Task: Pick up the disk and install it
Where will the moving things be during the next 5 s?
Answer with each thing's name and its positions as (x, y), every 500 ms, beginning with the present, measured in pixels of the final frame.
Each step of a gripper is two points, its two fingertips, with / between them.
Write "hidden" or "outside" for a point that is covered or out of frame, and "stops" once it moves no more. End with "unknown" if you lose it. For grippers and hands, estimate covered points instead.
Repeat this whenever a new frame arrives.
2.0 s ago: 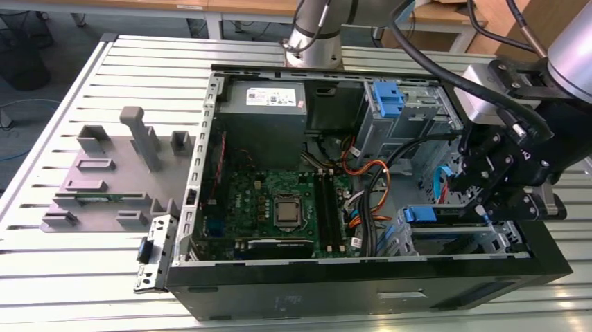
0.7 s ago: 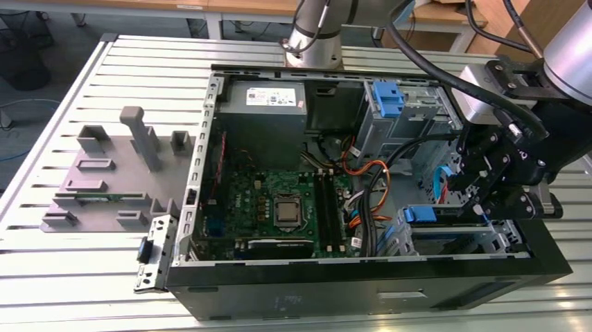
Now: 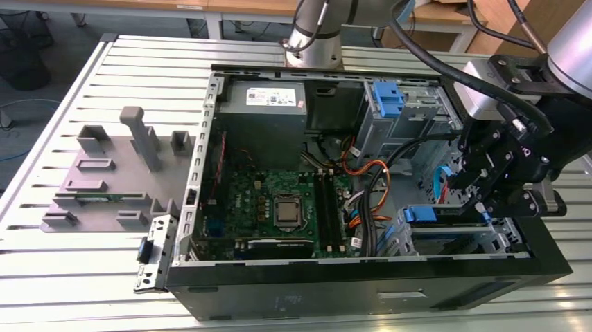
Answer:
gripper: (454, 190)/(463, 214) (455, 189)/(465, 213) (455, 188)/(465, 213) (455, 187)/(464, 211) (454, 186)/(464, 210) (455, 185)/(464, 209) (455, 185)/(465, 209) (455, 183)/(464, 207) (452, 178)/(461, 201) (450, 173)/(459, 196) (451, 171)/(460, 194)

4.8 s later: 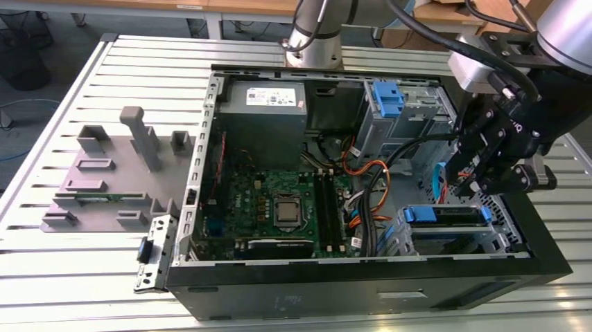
gripper: (450, 172)/(459, 195) (453, 169)/(462, 192) (453, 168)/(462, 191) (455, 169)/(464, 192) (456, 171)/(465, 194) (455, 173)/(464, 196) (454, 176)/(463, 198) (453, 178)/(462, 201) (453, 183)/(462, 206) (454, 189)/(463, 212) (454, 189)/(463, 213)

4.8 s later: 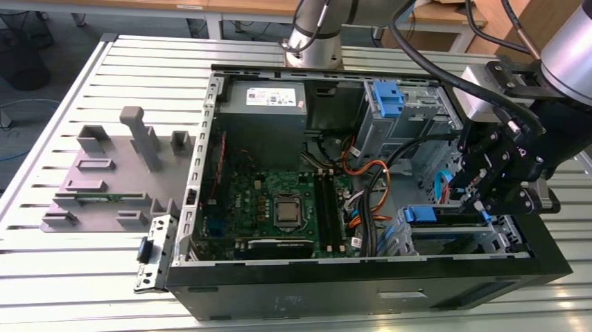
gripper: (454, 189)/(463, 213) (454, 190)/(463, 212) (456, 195)/(460, 207) (457, 199)/(459, 203) (457, 200)/(459, 204) (458, 200)/(459, 205) (458, 200)/(460, 205) (459, 200)/(461, 205) (458, 201)/(460, 205) stops

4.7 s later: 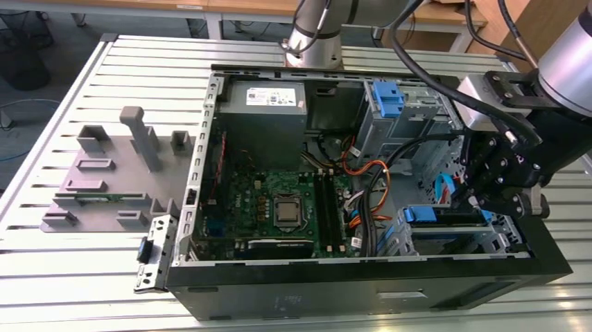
gripper: (457, 203)/(458, 207) (456, 204)/(457, 208) (455, 204)/(457, 208) (455, 205)/(456, 209) (454, 205)/(456, 209) (451, 209)/(452, 213) (448, 207)/(452, 217) (446, 202)/(454, 224) (446, 202)/(454, 224) (452, 195)/(460, 217) (456, 191)/(464, 214)

